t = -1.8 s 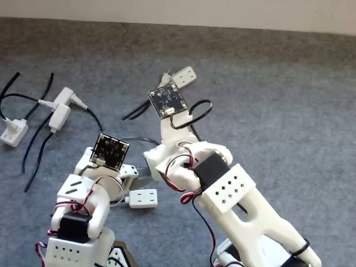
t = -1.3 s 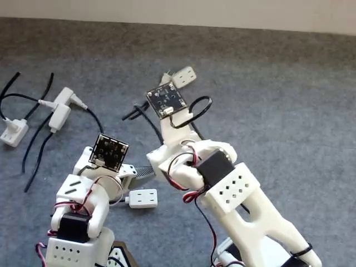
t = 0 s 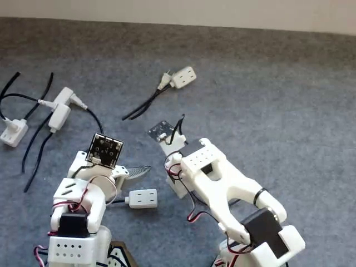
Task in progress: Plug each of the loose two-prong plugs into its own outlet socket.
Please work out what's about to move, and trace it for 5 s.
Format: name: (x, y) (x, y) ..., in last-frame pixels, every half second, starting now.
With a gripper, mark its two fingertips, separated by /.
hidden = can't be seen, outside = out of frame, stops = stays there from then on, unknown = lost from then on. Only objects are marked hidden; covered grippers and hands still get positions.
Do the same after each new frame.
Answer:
white two-prong plug with black cord: hidden hidden hidden hidden hidden hidden (171, 172) (193, 182) (196, 162) (192, 172) (188, 186)
left gripper: (100, 174)/(151, 167) (99, 173)/(149, 166) (98, 172)/(148, 165) (97, 172)/(148, 165) (99, 174)/(150, 168) (98, 173)/(149, 166) (96, 170)/(145, 163) (96, 168)/(144, 163) (110, 178)/(157, 180) (106, 173)/(154, 170) (100, 167)/(148, 160)
right gripper: (185, 190)/(199, 180) (176, 187)/(187, 177) (167, 183)/(175, 175) (162, 181)/(168, 174) (162, 181)/(169, 174) (164, 176)/(171, 168) (163, 173)/(171, 165) (162, 175)/(171, 166) (172, 164)/(182, 156) (172, 176)/(181, 167) (172, 192)/(181, 183)

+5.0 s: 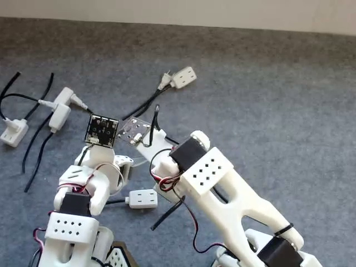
white two-prong plug with black cord: (188, 186) (186, 177) (181, 178) (179, 179) (171, 185) (170, 183) (171, 182) (171, 181) (172, 180) stops
left gripper: (100, 167)/(148, 160) (121, 181)/(162, 187) (116, 179)/(146, 181) (92, 161)/(142, 148) (97, 162)/(148, 155) (99, 164)/(150, 156) (85, 158)/(137, 143) (71, 152)/(124, 131) (57, 147)/(110, 121) (44, 144)/(94, 124) (30, 141)/(78, 126)
right gripper: (172, 192)/(181, 183) (175, 179)/(184, 171) (170, 178)/(179, 170) (168, 179)/(177, 170) (161, 182)/(170, 173) (165, 181)/(174, 172) (181, 180)/(190, 169) (197, 179)/(205, 166) (208, 178)/(216, 164) (198, 181)/(203, 168) (188, 183)/(190, 171)

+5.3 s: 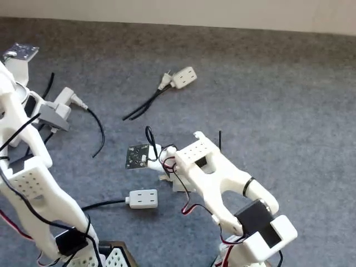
white two-prong plug with black cord: (172, 177) (170, 174) (168, 153) (162, 162) (155, 170) (153, 174) (152, 172) (157, 168) (159, 165) (153, 183) (152, 189)
left gripper: (22, 139)/(68, 128) (22, 139)/(70, 129) (8, 114)/(60, 106) (43, 136)/(94, 128) (78, 158)/(129, 151) (94, 171)/(146, 163) (92, 172)/(144, 160) (84, 163)/(134, 154) (44, 115)/(100, 109) (7, 119)/(38, 101) (0, 128)/(10, 104)
right gripper: (182, 184)/(182, 173) (179, 181)/(180, 171) (174, 164)/(179, 156) (167, 171)/(172, 163) (160, 178)/(165, 170) (157, 181)/(162, 173) (158, 178)/(163, 170) (161, 174)/(166, 166) (162, 172)/(168, 165) (151, 187)/(160, 181) (149, 191)/(158, 185)

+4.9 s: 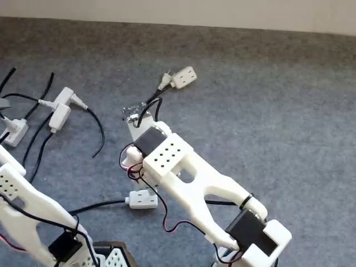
white two-prong plug with black cord: (151, 188) (152, 191) (146, 194) (150, 193) (153, 193) (153, 196) (155, 198) (158, 197) (156, 197) (154, 196) (149, 180)
white outlet socket with black cord: (142, 199) (142, 199) (142, 199) (143, 199) (144, 200) (144, 201) (145, 201) (146, 198) (145, 198) (144, 199) (140, 184)
white socket with inserted plug: (14, 132) (14, 132) (14, 132) (14, 132) (14, 132) (14, 132) (14, 132) (15, 132) (18, 133) (21, 134) (22, 134)
left gripper: (0, 128)/(10, 104) (0, 128)/(10, 103) (0, 128)/(10, 103) (0, 128)/(10, 104) (0, 128)/(10, 104) (0, 128)/(11, 105) (1, 121)/(28, 104) (22, 122)/(64, 115) (71, 150)/(97, 155) (119, 177)/(129, 194) (135, 174)/(140, 195)
right gripper: (149, 191)/(157, 185) (150, 194)/(159, 187) (142, 196)/(151, 190) (147, 196)/(156, 190) (149, 196)/(159, 190) (149, 198)/(160, 192) (147, 185)/(160, 177) (158, 166)/(172, 157) (191, 174)/(205, 169) (223, 183)/(238, 180) (236, 187)/(251, 185)

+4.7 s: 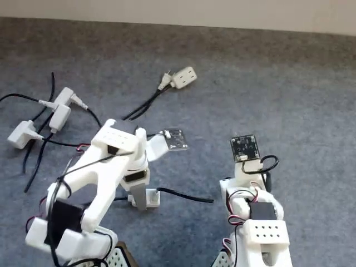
white two-prong plug with black cord: (153, 196) (147, 170) (127, 140) (84, 115) (89, 119) stops
white outlet socket with black cord: (144, 199) (137, 174) (118, 147) (77, 127) (81, 132) stops
white outlet socket with black cord: (183, 78) (183, 78) (183, 78) (183, 78) (183, 78) (183, 78) (183, 78) (183, 78) (177, 82) (189, 85) (196, 125)
white two-prong plug with black cord: (165, 81) (165, 81) (165, 81) (165, 81) (165, 81) (165, 81) hidden hidden hidden (161, 88) (161, 88)
left gripper: (139, 188)/(142, 210) (133, 165)/(138, 186) (114, 140)/(121, 158) (73, 119)/(84, 134) (85, 107)/(99, 121) (109, 73)/(124, 85) (157, 82)/(168, 95) (154, 89)/(164, 100) (154, 95)/(157, 100) (163, 97)/(167, 103) (167, 132)/(169, 138)

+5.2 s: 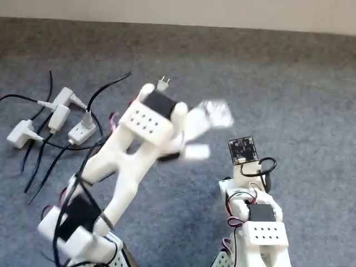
white outlet socket with black cord: (194, 152) (183, 175) (172, 198) (165, 208) (164, 201) (163, 193) stops
left gripper: (164, 155)/(165, 161) (162, 173)/(163, 186) (161, 192)/(161, 211) (157, 185)/(159, 205) (149, 140)/(156, 155) (142, 95)/(154, 105) (152, 100)/(157, 105) (168, 93)/(176, 101) (150, 96)/(160, 104) (141, 98)/(150, 106) (145, 99)/(150, 104)

